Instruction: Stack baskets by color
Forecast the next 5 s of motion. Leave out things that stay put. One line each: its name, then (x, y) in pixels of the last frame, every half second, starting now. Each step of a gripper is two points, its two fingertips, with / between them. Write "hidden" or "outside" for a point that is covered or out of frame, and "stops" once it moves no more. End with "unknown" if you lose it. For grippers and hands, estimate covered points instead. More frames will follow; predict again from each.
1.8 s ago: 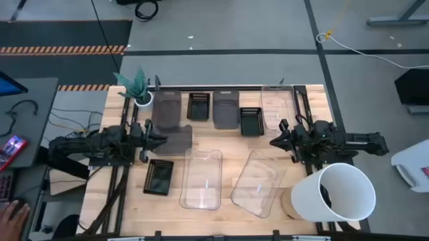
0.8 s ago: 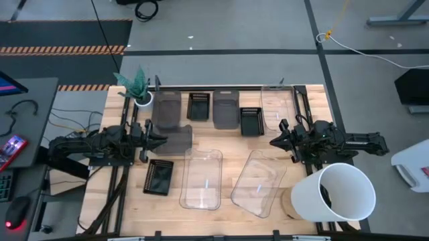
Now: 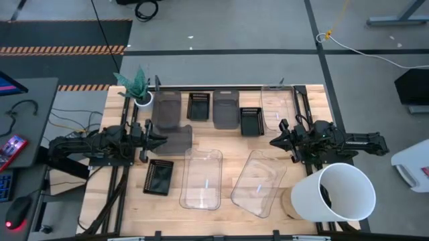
robot's left gripper: (167, 139)/(167, 141) (166, 137)/(165, 139) (168, 142)/(167, 144) (178, 142)/(177, 144) (183, 154)/(183, 157) (176, 179)/(175, 181) (176, 200)/(174, 203) (184, 200)/(179, 209) (185, 205)/(180, 215) (208, 202)/(203, 216) (205, 201)/(201, 213)

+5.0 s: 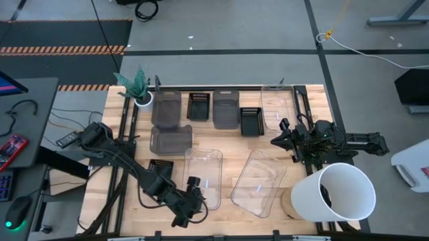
large clear plastic basket: (202, 179) (202, 179) (202, 179) (204, 180) (202, 180) (210, 173) (236, 192) (255, 194) (261, 191) (258, 184) (252, 180)
robot's left gripper: (205, 201)/(201, 213) (204, 206)/(201, 217) (204, 205)/(202, 213) (200, 211)/(200, 212) (194, 209)/(194, 210) (201, 204)/(201, 206) (212, 227)/(211, 228) (234, 229)/(233, 230) (253, 217)/(252, 218) (250, 211)/(250, 212) (235, 208)/(235, 209)

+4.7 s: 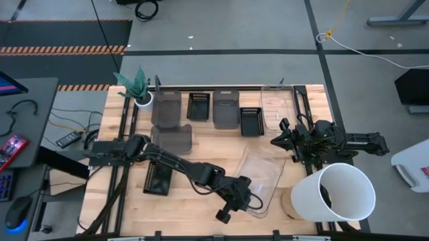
large clear plastic basket: (257, 181) (249, 180) (240, 180) (232, 178) (232, 174) stops
large clear plastic basket: (257, 183) (249, 182) (240, 181) (232, 178) (232, 174) stops
robot's left gripper: (246, 210)/(245, 211) (229, 209)/(228, 210) (223, 209)/(223, 210) (225, 203)/(221, 210) (219, 192)/(216, 199) (218, 187)/(214, 196) (200, 168)/(198, 176) (194, 151)/(193, 157) (202, 138)/(202, 144) (203, 155)/(202, 160) (199, 141)/(199, 148)
robot's right gripper: (270, 142)/(270, 141) (270, 142)/(270, 141) (270, 142)/(270, 141) (270, 142)/(270, 141) (270, 142)/(270, 141) (270, 142)/(270, 141) (270, 142)/(270, 141) (270, 142)/(270, 141) (270, 142)/(270, 141) (271, 142)/(270, 141) (272, 120)/(271, 119)

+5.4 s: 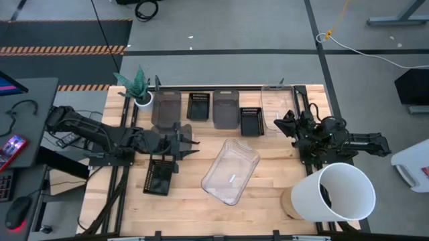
large clear plastic basket: (279, 108) (279, 108) (279, 108) (279, 108) (279, 108) (279, 108) (279, 108) (285, 109) (293, 110) (288, 111) (268, 119)
robot's left gripper: (199, 144)/(199, 151) (186, 135)/(186, 141) (173, 129)/(173, 136) (166, 128)/(166, 135) stops
robot's right gripper: (274, 121)/(273, 120) (271, 115)/(271, 115) (267, 116)/(267, 116) (267, 127)/(268, 125) (276, 134)/(279, 128) (279, 134)/(281, 127) (279, 135)/(281, 128) (280, 134)/(280, 133) (279, 130)/(279, 130) (268, 125)/(268, 125) (247, 140)/(247, 140)

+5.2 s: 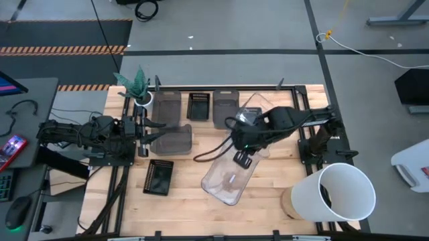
large clear plastic basket: (231, 171) (231, 171) (231, 171) (231, 171) (231, 171) (231, 171) (234, 170) (241, 166) (246, 164) stops
large clear plastic basket: (231, 172) (231, 172) (231, 172) (231, 172) (231, 172) (231, 172) (234, 170) (241, 167) (246, 164) stops
large clear plastic basket: (257, 123) (243, 139) (243, 150) (236, 167) (235, 177) (235, 170) (234, 165) (237, 162) (240, 159) stops
robot's right gripper: (241, 149)/(241, 149) (235, 164)/(235, 164) (241, 174)/(241, 174) (243, 186)/(243, 186) (237, 192)/(237, 192) (228, 187)/(228, 187) (224, 186)/(224, 186) (228, 181)/(228, 181) (239, 169)/(239, 169) (236, 168)/(236, 168) (231, 171)/(231, 171)

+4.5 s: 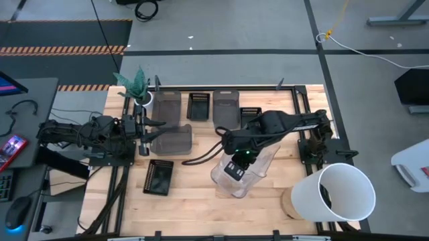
robot's right gripper: (236, 168)/(236, 168) (231, 171)/(231, 171) (231, 180)/(233, 176) (234, 167)/(237, 161) (234, 166)/(234, 159) (229, 172)/(231, 162) (234, 178)/(236, 168) (237, 176)/(240, 166) (236, 173)/(239, 163) (239, 170)/(242, 160) (239, 163)/(242, 153)

